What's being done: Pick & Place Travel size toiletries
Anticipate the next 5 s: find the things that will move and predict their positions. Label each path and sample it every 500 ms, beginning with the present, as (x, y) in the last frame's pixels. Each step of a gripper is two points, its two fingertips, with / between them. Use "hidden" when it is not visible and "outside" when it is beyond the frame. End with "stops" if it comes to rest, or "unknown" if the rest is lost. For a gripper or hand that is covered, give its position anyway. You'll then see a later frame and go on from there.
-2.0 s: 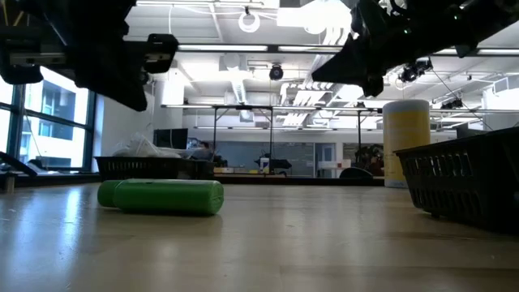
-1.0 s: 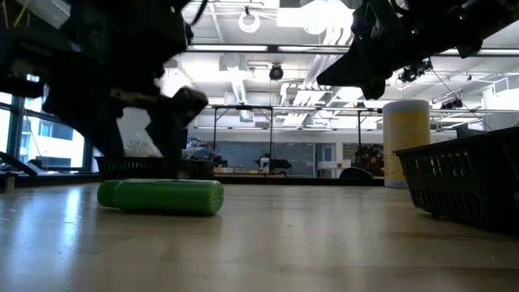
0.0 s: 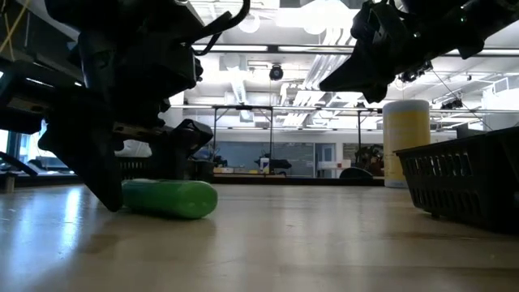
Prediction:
green travel-size bottle: (168, 198) (170, 198) (170, 198) (175, 183) (209, 110) (245, 28) (248, 10) (249, 4) stops
robot's left gripper: (172, 210)/(115, 213) (165, 212)/(126, 216) (165, 212)/(127, 216) (171, 196)/(137, 197) (206, 128)/(184, 128) (246, 41)/(238, 41) (253, 24)/(246, 21) (256, 13)/(251, 10) stops
robot's right gripper: (319, 87)/(319, 87) (319, 87)/(319, 87) (321, 75)/(320, 75) (330, 22)/(330, 23) outside outside (311, 6)/(310, 19) outside/(279, 22) outside/(254, 0) outside/(250, 1) outside

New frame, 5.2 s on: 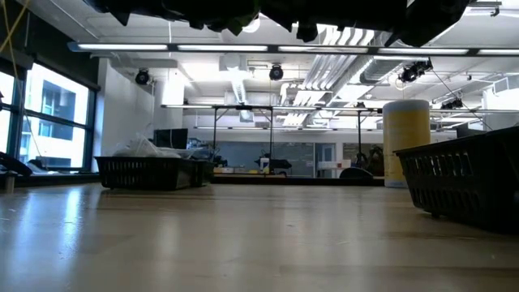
robot's left gripper: (257, 13)/(252, 9) (257, 18)/(252, 15) (229, 0)/outside (220, 5)/(209, 2) (220, 7)/(209, 6) (220, 10)/(210, 9) (220, 10)/(210, 9) (220, 10)/(210, 9) (220, 10)/(212, 10) (216, 18)/(211, 17) (217, 19)/(215, 20)
robot's right gripper: outside outside outside/(257, 1) outside outside outside outside outside outside (358, 14)/(358, 15) (296, 41)/(296, 41)

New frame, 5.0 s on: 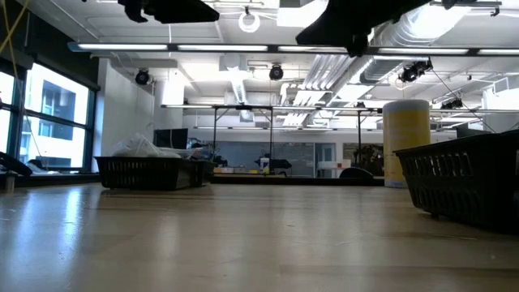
robot's left gripper: (217, 18)/(215, 20) (220, 21)/(220, 21) (228, 25)/(227, 25) (189, 33)/(189, 33) (145, 34)/(145, 35) (121, 33)/(121, 33) (126, 56)/(126, 56) (133, 81)/(132, 82) stops
robot's right gripper: (297, 38)/(297, 38) (285, 13)/(285, 13) (287, 17)/(287, 17) (288, 20)/(288, 20) (288, 20)/(288, 20) (288, 20)/(288, 20) (288, 20)/(288, 20) (289, 18)/(289, 18) (323, 30)/(323, 30) (361, 33)/(361, 33) (393, 22)/(393, 22)

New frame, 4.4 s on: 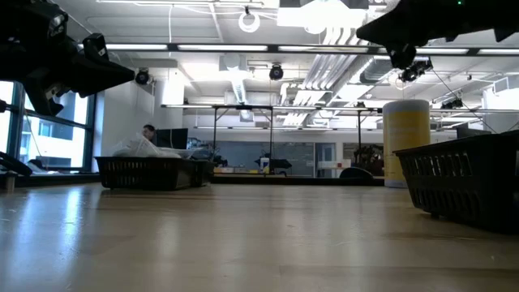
robot's right gripper: (354, 33)/(354, 33) (388, 25)/(388, 25) (412, 20)/(412, 20) (431, 22)/(431, 22) (417, 38)/(417, 38) (407, 72)/(407, 72) stops

